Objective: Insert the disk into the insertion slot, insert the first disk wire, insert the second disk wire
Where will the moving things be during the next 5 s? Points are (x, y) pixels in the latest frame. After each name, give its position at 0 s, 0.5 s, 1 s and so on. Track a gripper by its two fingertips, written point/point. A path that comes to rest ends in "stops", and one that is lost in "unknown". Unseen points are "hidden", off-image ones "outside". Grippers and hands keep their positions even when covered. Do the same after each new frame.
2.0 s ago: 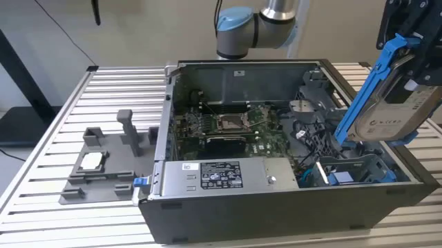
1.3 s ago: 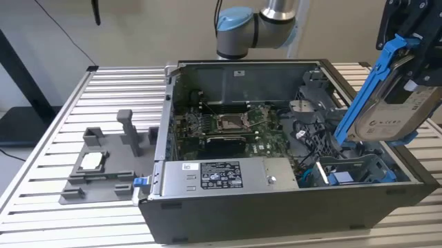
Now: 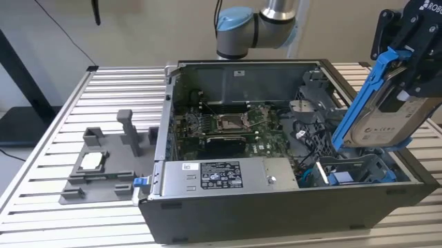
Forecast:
hard disk in blue caddy: (392, 107) (389, 111) (387, 115) (384, 118) (381, 121) (378, 125) (375, 128) (373, 131) (371, 132) stops
gripper: (375, 99)/(385, 110) (373, 103)/(383, 113) (371, 106)/(381, 117) (369, 108)/(378, 119) (366, 112)/(375, 123) (363, 116)/(372, 127) (361, 119)/(370, 130) (359, 121)/(368, 132) (357, 122)/(366, 133) stops

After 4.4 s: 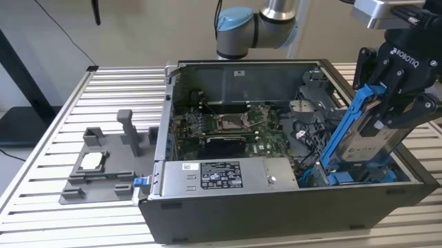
hard disk in blue caddy: (370, 133) (369, 135) (368, 137) (366, 139) (364, 142) (362, 145) (360, 148) (358, 151) (357, 152) (354, 159) (346, 176)
gripper: (357, 123)/(365, 134) (356, 125)/(365, 135) (356, 126)/(364, 137) (355, 128)/(364, 138) (353, 131)/(361, 142) (350, 135)/(358, 145) (348, 138)/(356, 149) (346, 142)/(353, 153) (345, 143)/(353, 153) (345, 142)/(353, 154) (343, 139)/(356, 157)

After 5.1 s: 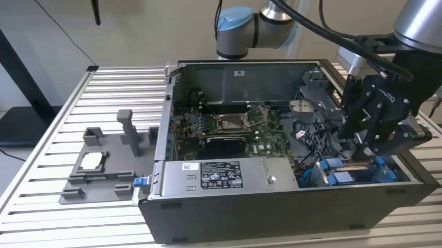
gripper: (343, 138)/(357, 158) (343, 136)/(358, 157) (346, 131)/(361, 152) (347, 127)/(361, 147) (346, 120)/(359, 141) (352, 119)/(366, 140) (356, 118)/(371, 138) (359, 117)/(374, 137) (356, 117)/(372, 137) stops

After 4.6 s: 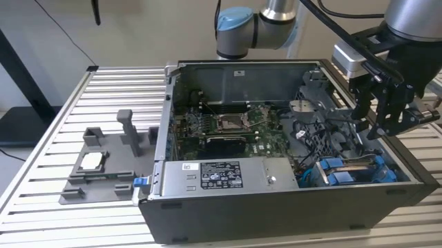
gripper: (356, 118)/(372, 137) (359, 122)/(368, 133) (361, 124)/(367, 131) (362, 126)/(366, 130) (365, 128)/(369, 132) (370, 130)/(373, 134) (369, 132)/(372, 136) (368, 134)/(371, 139) (370, 136)/(374, 141) (369, 138)/(373, 142) (365, 139)/(368, 143)

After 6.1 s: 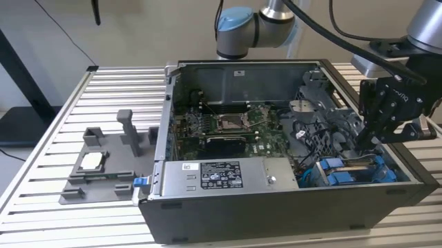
gripper: (361, 143)/(364, 147) (363, 143)/(366, 148) (367, 144)/(370, 149) (367, 146)/(370, 150) (368, 148)/(371, 152) (367, 149)/(370, 153) (367, 149)/(370, 153) (367, 150)/(370, 155) (367, 152)/(370, 156) stops

